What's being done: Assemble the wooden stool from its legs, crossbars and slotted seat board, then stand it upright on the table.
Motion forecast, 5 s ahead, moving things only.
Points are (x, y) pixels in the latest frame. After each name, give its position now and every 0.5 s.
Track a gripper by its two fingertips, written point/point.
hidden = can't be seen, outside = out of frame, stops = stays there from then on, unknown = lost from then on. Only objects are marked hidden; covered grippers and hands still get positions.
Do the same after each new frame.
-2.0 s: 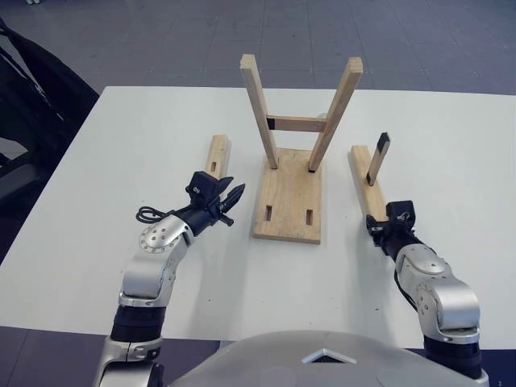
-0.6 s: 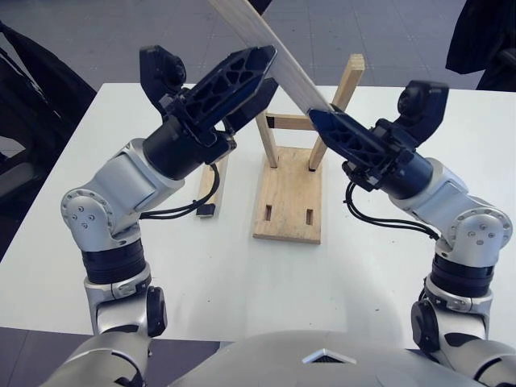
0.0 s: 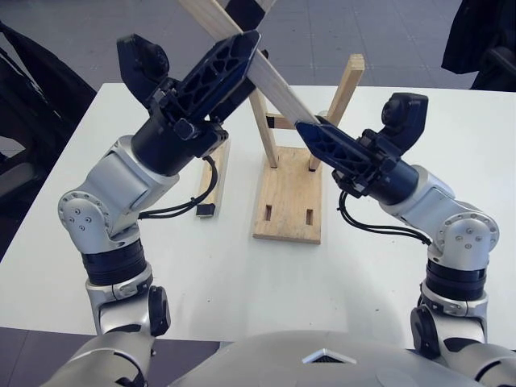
wooden leg with crossbar: (248, 48) (246, 85) (245, 122) (248, 129) (254, 133) (271, 152) (276, 159) (282, 166) (295, 176) (306, 183) (305, 180)
left gripper: (268, 52)/(260, 32) (259, 94)/(260, 92) (250, 135)/(261, 151) (251, 143)/(264, 163) (256, 147)/(270, 166) (270, 160)/(286, 180) (274, 167)/(287, 187) (277, 175)/(288, 194) (287, 182)/(296, 202) (294, 185)/(303, 206) (293, 183)/(303, 203)
right gripper: (296, 124)/(318, 116) (302, 161)/(322, 149) (308, 197)/(326, 183) (312, 215)/(321, 200) (318, 220)/(318, 205) (328, 202)/(330, 181) (328, 202)/(330, 181) (327, 202)/(330, 181) (329, 202)/(333, 181) (332, 208)/(342, 183) (360, 189)/(376, 164)

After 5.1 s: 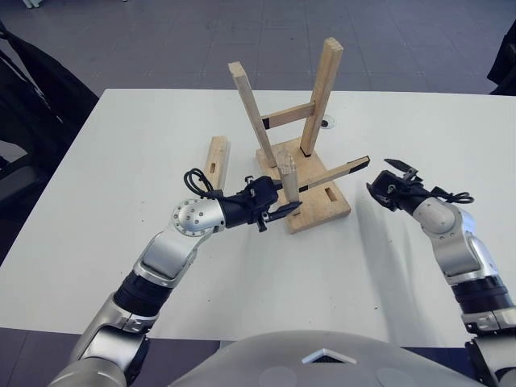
wooden stool seat with two fitted legs: (297, 148) (289, 147) (282, 145) (279, 144) (296, 143) stops
wooden leg with crossbar: (304, 179) (295, 178) (286, 178) (282, 176) (262, 165) (260, 161) (260, 161) (260, 161) (267, 164) stops
slotted wooden leg: (214, 175) (214, 175) (214, 175) (214, 170) (200, 168) (197, 169) (197, 169) (197, 169) (197, 169) (195, 163) (194, 155)
left gripper: (293, 183)/(302, 202) (277, 196)/(287, 218) (260, 209)/(271, 233) (238, 188)/(254, 207) (246, 165)/(260, 185) (187, 121)/(209, 127) (250, 79)/(259, 79) (258, 34)/(265, 29) outside outside outside
right gripper: (367, 184)/(384, 160) (347, 195)/(361, 170) (327, 207)/(339, 180) (324, 201)/(337, 176) (321, 204)/(334, 180) (330, 202)/(346, 179) (330, 202)/(347, 180) (327, 204)/(344, 182) stops

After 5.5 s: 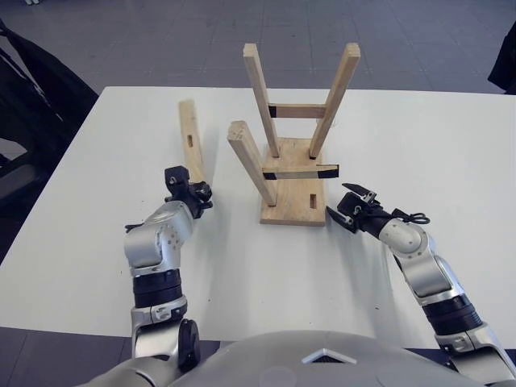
slotted wooden leg: (192, 147) (210, 152) (213, 153) (208, 152) (164, 66) (218, 5) (300, 1) (318, 1) (359, 15) (426, 37) (407, 96)
left gripper: (193, 179)/(210, 185) (181, 164)/(202, 169) (184, 170)/(202, 177) (186, 171)/(201, 177) (145, 95)/(169, 97) (203, 35)/(220, 20) (268, 48)/(278, 26) (265, 69)/(275, 50) (247, 117)/(257, 112) (227, 188)/(238, 204) (226, 196)/(240, 212)
right gripper: (327, 206)/(342, 185) (327, 206)/(342, 184) (327, 204)/(343, 182) (333, 201)/(351, 180) (367, 109)/(388, 103) (349, 19)/(392, 21) (335, 0)/(384, 0) (331, 0)/(356, 0) (355, 9)/(370, 8) (410, 23)/(428, 22) (378, 99)/(395, 90)

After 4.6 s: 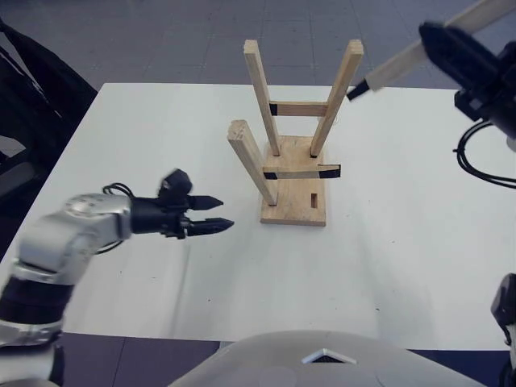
wooden stool seat with two fitted legs: (298, 143) (298, 144) (299, 145) (298, 144) (302, 135) (301, 140) (299, 165) (303, 162) (303, 156) (303, 149) (302, 142)
wooden leg with crossbar: (268, 165) (269, 167) (269, 169) (270, 167) (275, 156) (273, 162) (265, 192) (264, 184) (262, 175) (260, 165) (258, 156)
slotted wooden leg: (439, 42) (399, 109) (365, 170) (359, 195) (361, 170) (362, 163) (360, 198) (354, 206) (347, 200) (340, 187) (332, 174)
left gripper: (223, 202)/(235, 223) (227, 194)/(241, 210) (227, 186)/(244, 199) (221, 186)/(238, 200) (240, 198)/(253, 216) (245, 201)/(258, 219) (238, 203)/(252, 221) (236, 203)/(250, 220) (252, 184)/(265, 202) (281, 153)/(291, 172) (309, 122)/(316, 143)
right gripper: (421, 26)/(439, 24) (368, 117)/(384, 106) (323, 196)/(336, 178) (317, 218)/(321, 197) (321, 195)/(328, 177) (325, 186)/(341, 170) (320, 223)/(330, 205) (315, 225)/(331, 206) (310, 219)/(330, 199) (305, 208)/(325, 189) (301, 197)/(321, 179)

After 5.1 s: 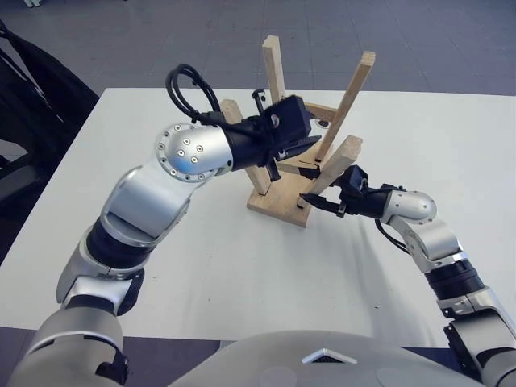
wooden stool seat with two fitted legs: (302, 140) (302, 140) (302, 140) (304, 139) (304, 139) (299, 142) (298, 141) (299, 134) (301, 129) (305, 128) (308, 129)
wooden leg with crossbar: (258, 154) (258, 154) (257, 153) (258, 151) (261, 153) (255, 160) (257, 161) (254, 150) (255, 144) (263, 145) (273, 147)
slotted wooden leg: (331, 171) (331, 171) (331, 171) (332, 172) (338, 175) (333, 175) (335, 175) (329, 166) (328, 161) (338, 158) (350, 157)
left gripper: (314, 116)/(322, 137) (314, 132)/(319, 156) (274, 125)/(279, 148) (139, 63)/(153, 71) (233, 125)/(238, 134) (207, 143)/(209, 148) (234, 147)/(238, 155) (227, 168)/(230, 172) (239, 179)/(242, 183) (247, 180)/(250, 185) (255, 178)/(258, 184)
right gripper: (300, 195)/(320, 177) (299, 194)/(320, 177) (299, 193)/(320, 177) (301, 194)/(321, 178) (304, 197)/(325, 179) (302, 199)/(322, 181) (303, 198)/(323, 180) (307, 190)/(326, 171) (341, 186)/(357, 166) (357, 139)/(375, 125) (368, 81)/(389, 74)

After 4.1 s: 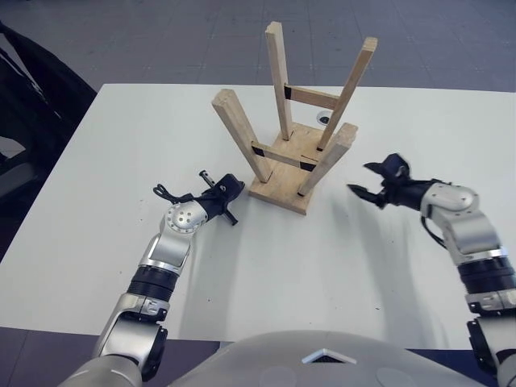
wooden stool seat with two fitted legs: (302, 128) (305, 128) (309, 129) (313, 129) (313, 129) (313, 129) (328, 125) (348, 120) (367, 115) stops
wooden leg with crossbar: (256, 143) (265, 145) (274, 148) (284, 150) (284, 150) (284, 150) (291, 136) (300, 118) (309, 100) stops
slotted wooden leg: (328, 160) (340, 158) (352, 156) (364, 155) (364, 155) (364, 155) (360, 148) (355, 139) (350, 130) stops
left gripper: (241, 181)/(244, 185) (249, 179)/(252, 185) (256, 178)/(259, 184) (264, 177)/(267, 183) (250, 177)/(253, 183) (237, 177)/(240, 182) (236, 180)/(240, 185) (240, 183)/(243, 188) (243, 186)/(246, 191) (268, 154)/(272, 159) (284, 149)/(288, 153)
right gripper: (347, 185)/(363, 165) (359, 127)/(378, 114) (371, 69)/(392, 64) (382, 11)/(407, 13) outside outside outside outside (355, 0)/(379, 0) (390, 90)/(414, 81) (399, 132)/(421, 125)

